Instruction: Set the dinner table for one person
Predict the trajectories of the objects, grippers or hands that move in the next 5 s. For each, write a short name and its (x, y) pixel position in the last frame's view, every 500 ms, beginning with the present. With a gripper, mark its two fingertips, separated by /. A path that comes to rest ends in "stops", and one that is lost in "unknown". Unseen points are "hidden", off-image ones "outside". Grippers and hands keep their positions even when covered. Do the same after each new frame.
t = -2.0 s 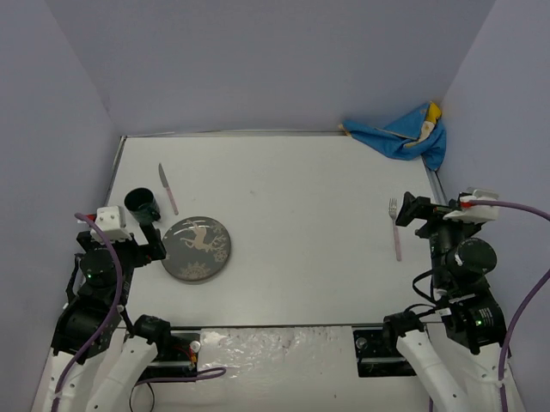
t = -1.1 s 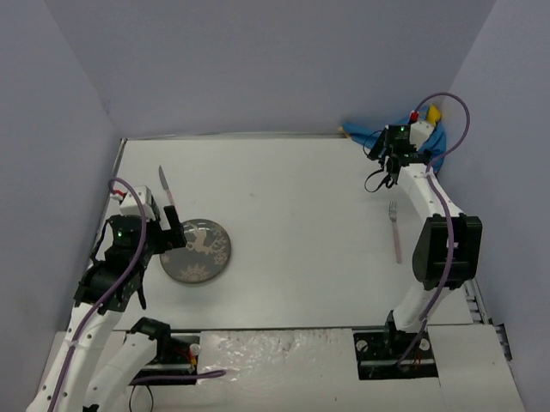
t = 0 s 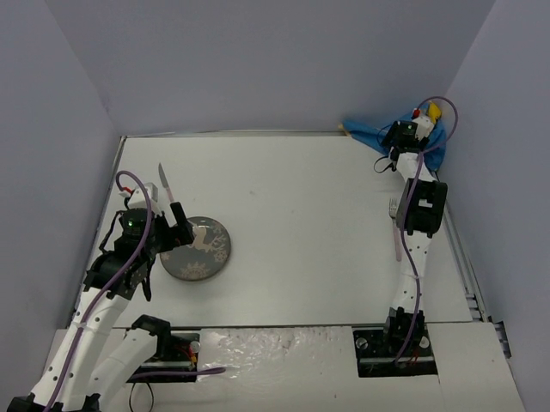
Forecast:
blue Pikachu placemat: (401, 136) (398, 141) (297, 188) (288, 213) (286, 224) (286, 224) (286, 224) (286, 224) (287, 222) (288, 218) (290, 222)
robot's left gripper: (156, 234)/(190, 225) (156, 235)/(190, 227) (169, 228)/(202, 222) (192, 221)/(223, 218) (252, 197)/(279, 206) (279, 208)/(299, 220) (282, 208)/(298, 219) (290, 212)/(297, 216) (288, 193)/(289, 194) (254, 186)/(256, 187) (221, 224)/(223, 224)
robot's right gripper: (390, 144)/(409, 154) (384, 152)/(386, 153) (302, 191)/(304, 191) (283, 227)/(302, 225) (320, 206)/(351, 208) (339, 218)/(370, 226) (341, 221)/(371, 229) (341, 221)/(372, 229) (337, 215)/(367, 221) (328, 196)/(357, 200) (316, 187)/(342, 186)

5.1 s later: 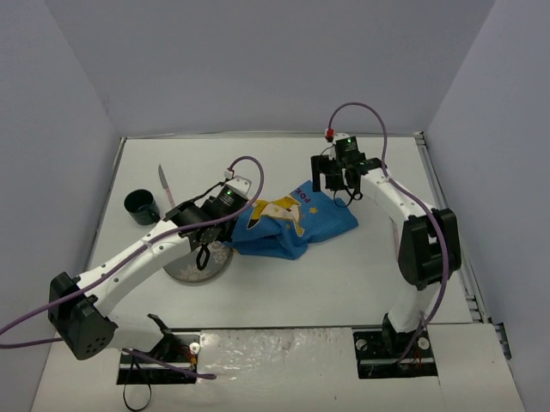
blue Pikachu placemat: (290, 222) (290, 223) (290, 223) (290, 223) (290, 223) (278, 203) (293, 203) (310, 204) (310, 186) (315, 212) (306, 244)
robot's left gripper: (219, 226)/(221, 227) (211, 234)/(213, 235) (210, 236)/(212, 236) (209, 239)/(211, 240) (209, 239)/(211, 240) (196, 182)/(198, 182) (189, 136)/(192, 137) (195, 151)/(197, 152) (209, 158)/(211, 159) (209, 189)/(211, 190) (225, 181)/(227, 182)
robot's right gripper: (315, 186)/(340, 184) (306, 195)/(327, 186) (301, 193)/(318, 182) (295, 193)/(310, 183) (299, 190)/(300, 189) (326, 152)/(328, 151) (384, 107)/(386, 106) (430, 130)/(432, 129) (410, 143)/(413, 143) (417, 173)/(419, 173) (387, 173)/(389, 173)

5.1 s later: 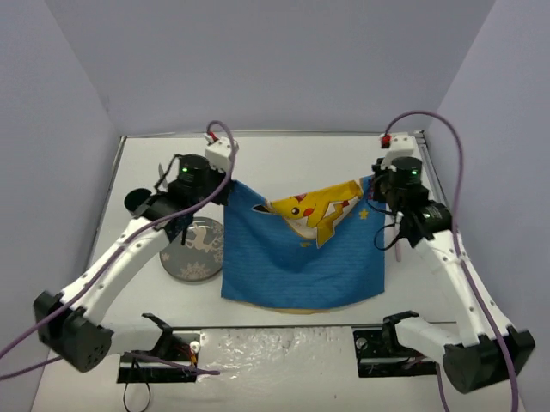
blue Pikachu placemat: (303, 247) (304, 247) (310, 233) stops
robot's left gripper: (231, 184)/(232, 185) (236, 191)/(237, 191) (238, 189)/(240, 189) (224, 172)/(247, 172) (238, 228)/(258, 228) (238, 236)/(256, 233) (227, 213)/(257, 208) (172, 249)/(200, 232) (161, 282)/(183, 257) (171, 283)/(182, 262) (179, 273)/(182, 265)
robot's right gripper: (378, 180)/(379, 180) (371, 192)/(372, 192) (366, 179)/(370, 179) (367, 172)/(382, 175) (360, 234)/(373, 242) (371, 246)/(382, 257) (375, 205)/(399, 223) (348, 206)/(374, 216) (322, 212)/(344, 218) (315, 216)/(336, 220) (313, 216)/(334, 220)

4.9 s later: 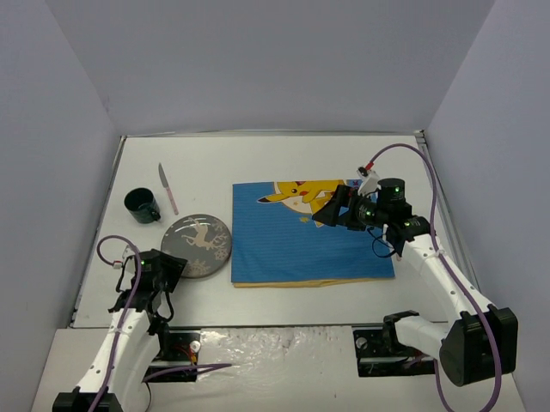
grey reindeer plate: (197, 245) (197, 243) (197, 238) (211, 221) (240, 198) (286, 202) (307, 219) (312, 225) stops
robot's left gripper: (178, 274)/(183, 263) (178, 266)/(179, 263) (175, 261)/(176, 259) (177, 240)/(177, 238) (213, 210)/(214, 208) (261, 206)/(262, 205) (280, 219)/(281, 218) (285, 226)/(286, 225) (284, 233)/(292, 224) (239, 221)/(264, 211) (124, 181)/(158, 174)
robot's right gripper: (313, 217)/(334, 220) (313, 216)/(333, 219) (312, 217)/(332, 220) (312, 218)/(331, 220) (314, 214)/(333, 215) (319, 207)/(339, 207) (322, 210)/(344, 211) (324, 211)/(347, 212) (326, 216)/(350, 217) (329, 219)/(355, 218) (324, 222)/(349, 215)

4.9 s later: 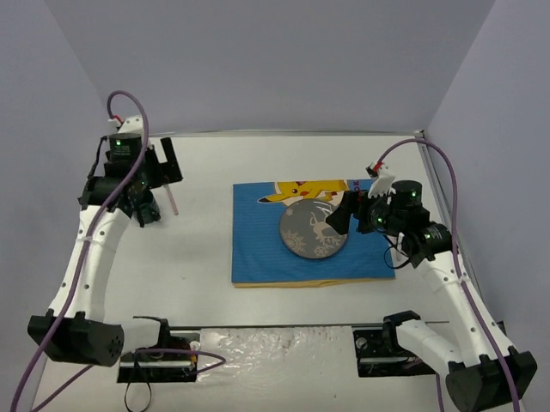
dark green mug: (142, 206) (141, 206) (140, 207) (139, 209) (139, 210) (139, 211) (141, 210) (150, 206) (157, 208) (206, 196) (221, 196)
robot's left gripper: (144, 178)/(179, 171) (118, 194)/(139, 190) (126, 196)/(137, 194) (126, 193)/(135, 191) (128, 195)/(137, 193) (119, 202)/(134, 200) (124, 204)/(135, 203) (135, 206)/(137, 205) (137, 209)/(140, 209) (185, 195)/(188, 194) (209, 194)/(211, 194)
robot's right gripper: (327, 219)/(353, 214) (319, 219)/(343, 210) (316, 218)/(340, 210) (309, 219)/(332, 210) (307, 219)/(331, 209) (308, 219)/(330, 207) (308, 222)/(330, 210) (305, 224)/(327, 211) (288, 233)/(309, 217) (238, 227)/(258, 204) (234, 214)/(247, 199)

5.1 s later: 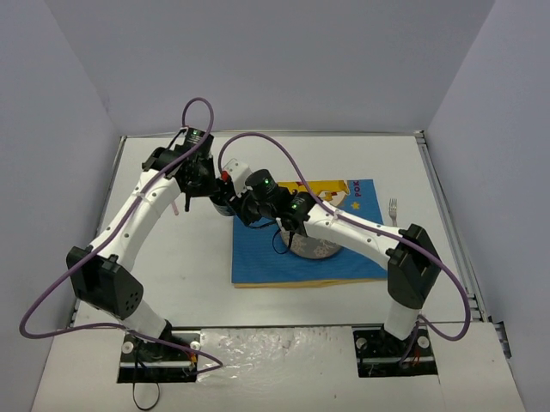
dark green mug: (225, 197) (229, 195) (285, 198) (360, 171) (366, 183) (363, 180) (363, 185) stops
robot's left gripper: (210, 194)/(213, 194) (212, 193)/(218, 193) (183, 197)/(215, 190) (163, 220)/(195, 213) (160, 221)/(192, 215) (159, 222)/(191, 215) (157, 222)/(189, 215) (159, 222)/(190, 214) (158, 218)/(190, 210) stops
robot's right gripper: (237, 211)/(246, 200) (242, 206)/(245, 203) (299, 204)/(303, 202) (369, 184)/(373, 182) (369, 192)/(373, 191) (367, 192)/(371, 190) (362, 196)/(379, 191) (381, 164)/(412, 170) (389, 216)/(413, 228) (392, 227)/(405, 233) (404, 226)/(407, 227)

